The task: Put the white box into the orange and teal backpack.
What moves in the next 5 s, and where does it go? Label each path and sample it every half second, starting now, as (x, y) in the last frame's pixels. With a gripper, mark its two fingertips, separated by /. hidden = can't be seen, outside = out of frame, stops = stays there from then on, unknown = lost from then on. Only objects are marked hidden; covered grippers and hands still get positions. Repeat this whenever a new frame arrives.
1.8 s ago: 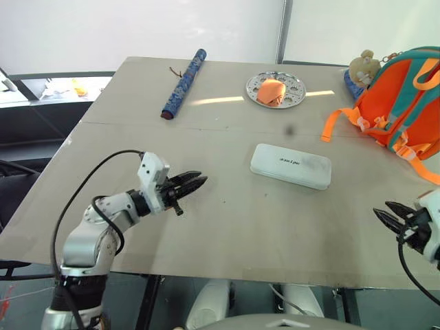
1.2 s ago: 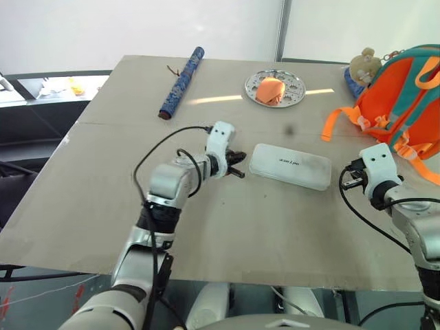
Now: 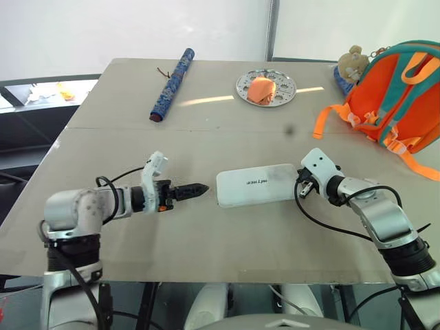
white box: (258, 185) (246, 188) (240, 187) (254, 165) (263, 144) (233, 122) (203, 100) (191, 93) (208, 120) (207, 137) (224, 141)
orange and teal backpack: (406, 102) (406, 102) (406, 102) (406, 102) (398, 104) (358, 114) (319, 124) (323, 145) (328, 148) (323, 139) (330, 137)
beige plush keychain: (361, 69) (361, 69) (361, 69) (361, 69) (353, 70) (311, 76) (269, 82) (248, 118) (250, 159) (276, 176) (279, 172)
left gripper: (209, 188)/(207, 187) (222, 185)/(218, 189) (233, 185)/(230, 189) (246, 166)/(243, 170) (252, 147)/(249, 152) (226, 124)/(223, 130) (199, 102)/(197, 108) (185, 97)/(183, 103) (198, 122)/(197, 126) (193, 140)/(192, 143) (212, 146)/(210, 144)
right gripper: (297, 175)/(300, 172) (286, 177)/(289, 174) (291, 171)/(300, 167) (353, 133)/(380, 126) (383, 94)/(397, 95) (346, 95)/(356, 98) (310, 96)/(314, 100) (313, 160)/(318, 160) (323, 164)/(327, 164) (325, 146)/(329, 147) (321, 147)/(325, 148)

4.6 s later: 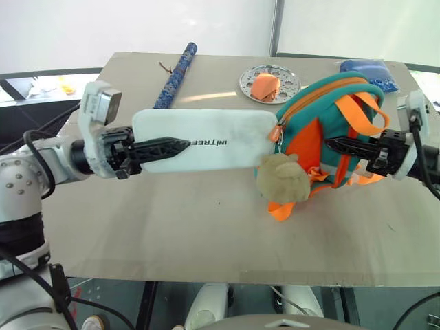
white box: (206, 140) (229, 141) (251, 136) (255, 125) (242, 105) (249, 147) (258, 161) (273, 158) (274, 147) hidden hidden
orange and teal backpack: (322, 136) (332, 137) (341, 138) (348, 136) (338, 121) (338, 157) (343, 171) (360, 167) (359, 162) (352, 161) (346, 158)
beige plush keychain: (283, 178) (279, 171) (282, 159) (282, 141) (277, 117) (279, 167) (279, 191) (291, 182) (296, 162) (284, 158) (269, 158)
left gripper: (191, 143)/(190, 146) (217, 147)/(215, 143) (239, 143)/(235, 137) (242, 133)/(238, 128) (231, 113)/(228, 109) (238, 154)/(235, 149) (244, 172)/(241, 161) (261, 166)/(257, 160) (263, 155)/(259, 153) (270, 158)/(266, 152) (283, 156)/(278, 149)
right gripper: (324, 142)/(329, 143) (320, 148)/(324, 149) (315, 144)/(320, 144) (315, 122)/(319, 124) (313, 93)/(318, 98) (303, 166)/(308, 165) (305, 189)/(309, 187) (314, 177)/(318, 176) (318, 177)/(322, 176) (308, 168)/(312, 166) (295, 162)/(300, 161)

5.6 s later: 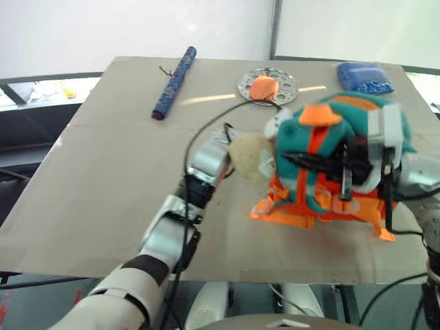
orange and teal backpack: (340, 155) (308, 144) (287, 140) (287, 141) (284, 140) (278, 132) (274, 133) (274, 133) (286, 115) (300, 100) (312, 112)
beige plush keychain: (252, 157) (229, 137) (214, 120) (217, 105) (218, 115) (207, 135) (201, 164) (206, 175) (215, 162) (225, 151) (232, 152)
left gripper: (298, 154)/(293, 146) (257, 145)/(250, 134) (224, 157)/(214, 143) (225, 128)/(207, 116) (231, 123)/(218, 114) (214, 136)/(210, 135) (207, 164)/(203, 164) (211, 177)/(208, 175) (220, 163)/(217, 162) (231, 153)/(226, 151) (242, 158)/(229, 149)
right gripper: (280, 155)/(285, 154) (274, 140)/(279, 140) (272, 148)/(276, 146) (271, 149)/(275, 148) (273, 144)/(277, 143) (285, 117)/(289, 116) (292, 115)/(296, 113) (296, 114)/(300, 112) (315, 88)/(319, 86) (333, 73)/(340, 69) (333, 120)/(355, 110)

